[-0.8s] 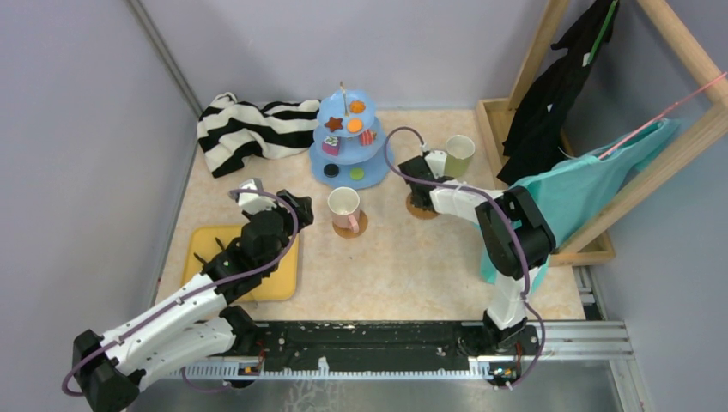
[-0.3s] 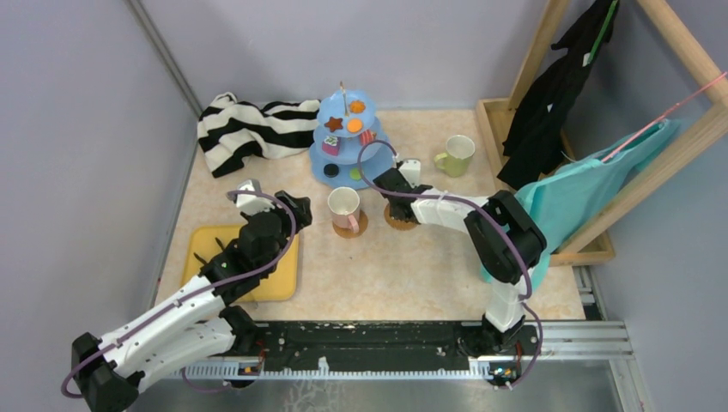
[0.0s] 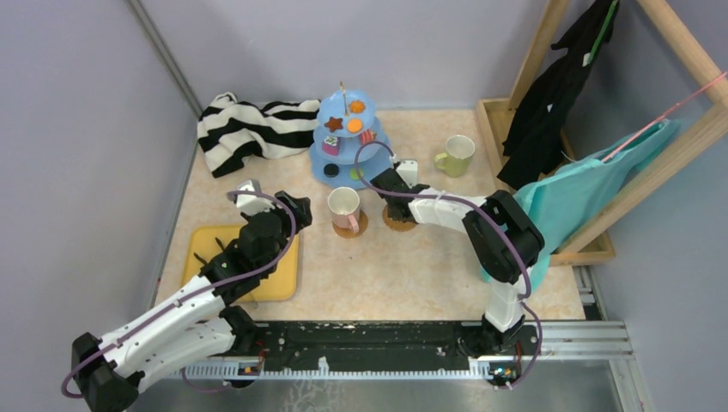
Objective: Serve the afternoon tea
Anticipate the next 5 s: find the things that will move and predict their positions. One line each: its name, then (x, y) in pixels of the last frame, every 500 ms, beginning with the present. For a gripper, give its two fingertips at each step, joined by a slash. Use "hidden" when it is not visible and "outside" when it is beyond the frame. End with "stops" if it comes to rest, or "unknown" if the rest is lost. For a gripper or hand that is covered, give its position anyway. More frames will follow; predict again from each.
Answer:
robot's left gripper: (285, 208)/(307, 198) (285, 208)/(307, 198) (280, 203)/(306, 193) (278, 192)/(308, 184) (279, 186)/(310, 177) (280, 184)/(311, 175) (280, 181)/(310, 172) stops
robot's right gripper: (402, 212)/(404, 212) (397, 207)/(411, 207) (397, 170)/(407, 172) (409, 153)/(414, 155) (416, 141)/(434, 157) (426, 147)/(442, 163) (431, 148)/(445, 164) (433, 151)/(446, 166) (437, 157)/(444, 165) (440, 164)/(443, 167) (431, 172)/(435, 174)

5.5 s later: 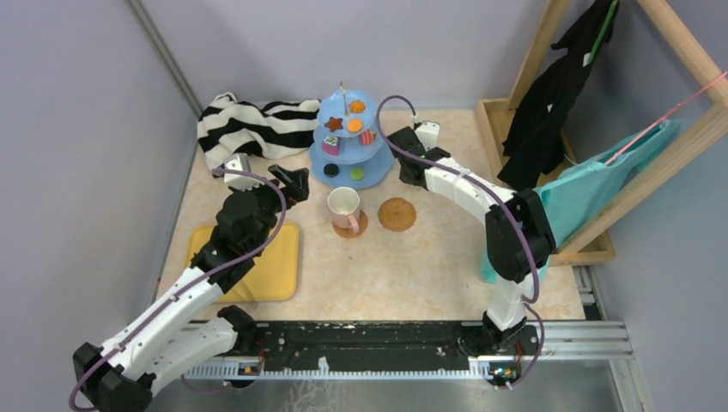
robot's left gripper: (278, 179)/(305, 168) (278, 181)/(304, 171) (277, 182)/(303, 172) (279, 182)/(304, 172) (280, 183)/(306, 173) (281, 183)/(306, 173) (282, 183)/(307, 173) (283, 184)/(309, 174) (279, 148)/(307, 136) (244, 109)/(273, 93) (232, 168)/(260, 156)
robot's right gripper: (414, 175)/(418, 176) (404, 193)/(409, 193) (398, 207)/(403, 206) (397, 208)/(402, 208) (397, 211)/(402, 210) (397, 214)/(402, 213) (393, 217)/(403, 216) (388, 217)/(408, 214) (383, 204)/(414, 199) (436, 140)/(469, 145) (453, 157)/(482, 162)

